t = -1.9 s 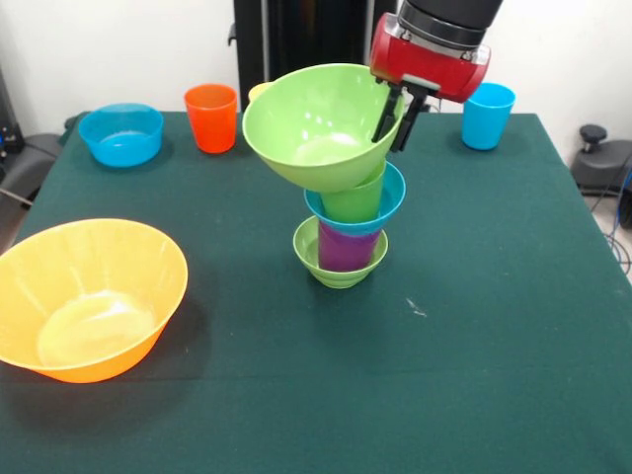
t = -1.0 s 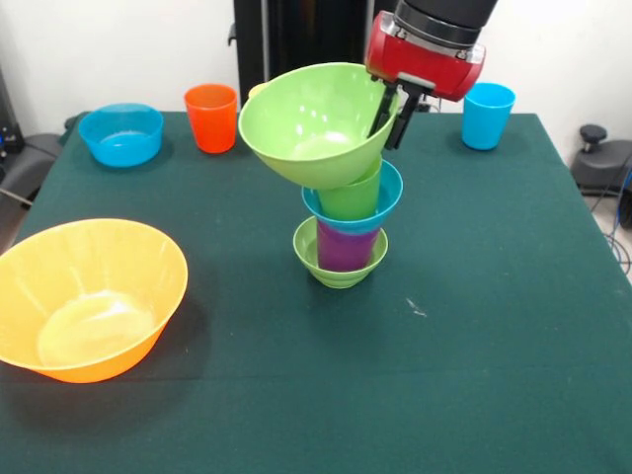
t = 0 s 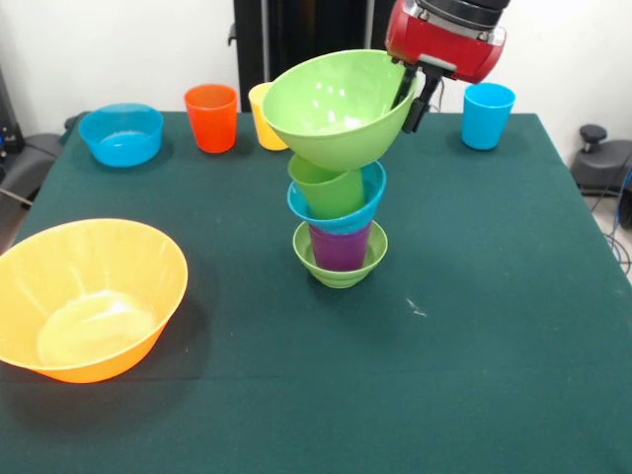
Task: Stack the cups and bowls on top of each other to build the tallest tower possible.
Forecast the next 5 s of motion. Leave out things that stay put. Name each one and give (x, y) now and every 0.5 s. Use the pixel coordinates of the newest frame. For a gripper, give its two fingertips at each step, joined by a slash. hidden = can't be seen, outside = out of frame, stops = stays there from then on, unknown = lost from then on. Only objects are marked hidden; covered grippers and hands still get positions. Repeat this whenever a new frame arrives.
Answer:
large green bowl: (340, 110) (340, 110) (333, 110) (315, 111) (315, 111) (315, 111) (315, 113) (312, 118) (307, 123) (302, 125) (301, 125)
gripper: (402, 131)/(402, 131) (402, 131)/(402, 131) (396, 132)/(396, 132) (377, 135)/(377, 135) (377, 135)/(377, 135) (377, 135)/(377, 135) (378, 138)/(378, 138) (378, 145)/(378, 145) (372, 148)/(372, 148) (366, 153)/(366, 153) (366, 152)/(366, 152)

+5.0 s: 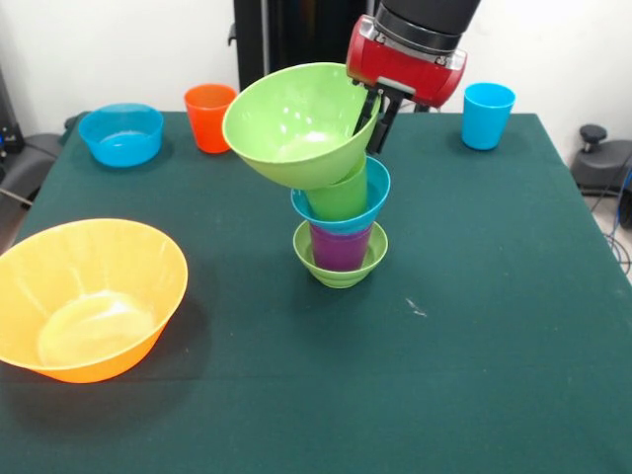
large green bowl: (301, 125) (303, 123) (303, 123) (308, 124) (322, 125) (324, 125) (324, 125) (323, 125) (322, 125) (320, 125) (308, 126)
gripper: (366, 152)/(366, 152) (368, 151)/(368, 151) (368, 151)/(368, 151) (371, 151)/(371, 151) (389, 150)/(389, 150) (390, 150)/(390, 150) (389, 150)/(389, 150) (387, 150)/(387, 150) (387, 150)/(387, 150) (387, 150)/(387, 150) (405, 157)/(367, 143)

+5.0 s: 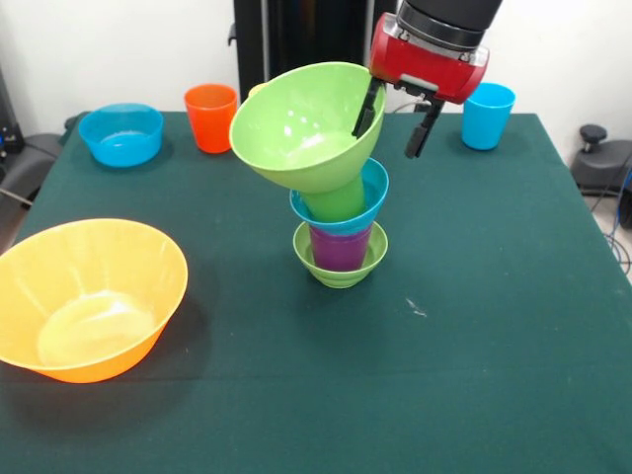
large green bowl: (308, 126) (308, 126) (296, 131) (225, 194) (243, 277) (252, 294) stops
green cup: (329, 184) (329, 184) (327, 185) (311, 191) (351, 177) (364, 176) (359, 178) (355, 178) stops
small blue bowl: (340, 196) (340, 196) (339, 195) (330, 195) (350, 191) (357, 192) (354, 194) (349, 194) stops
gripper: (405, 157)/(367, 143) (405, 156)/(367, 143) (404, 132)/(364, 118) (393, 79)/(350, 63) (388, 66)/(344, 50) (388, 66)/(344, 50) (388, 67)/(344, 51) (355, 109)/(311, 94) (337, 176)/(290, 162) (364, 212)/(314, 201) (382, 250)/(331, 242)

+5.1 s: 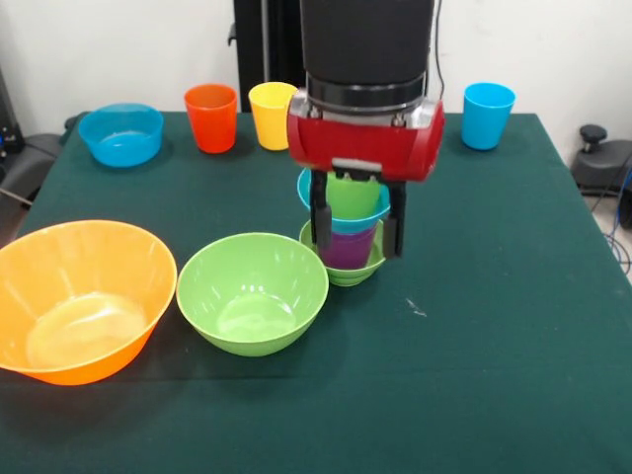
gripper: (383, 254)/(332, 246) (394, 301)/(342, 292) (387, 305)/(335, 296) (363, 284)/(310, 276) (309, 279)/(253, 271) (286, 302)/(227, 293) (317, 324)/(260, 316) (348, 341)/(295, 335) (349, 346)/(296, 340) (325, 311)/(269, 303) (256, 272)/(200, 260)

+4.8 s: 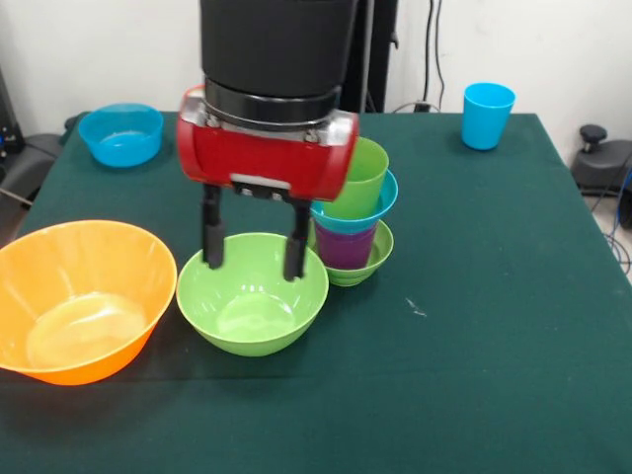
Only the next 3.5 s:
gripper: (283, 279)/(226, 269) (214, 262)/(163, 248) (205, 240)/(161, 220) (223, 231)/(185, 207) (220, 223)/(186, 200) (198, 218)/(167, 195) (204, 224)/(175, 202) (217, 232)/(189, 211)

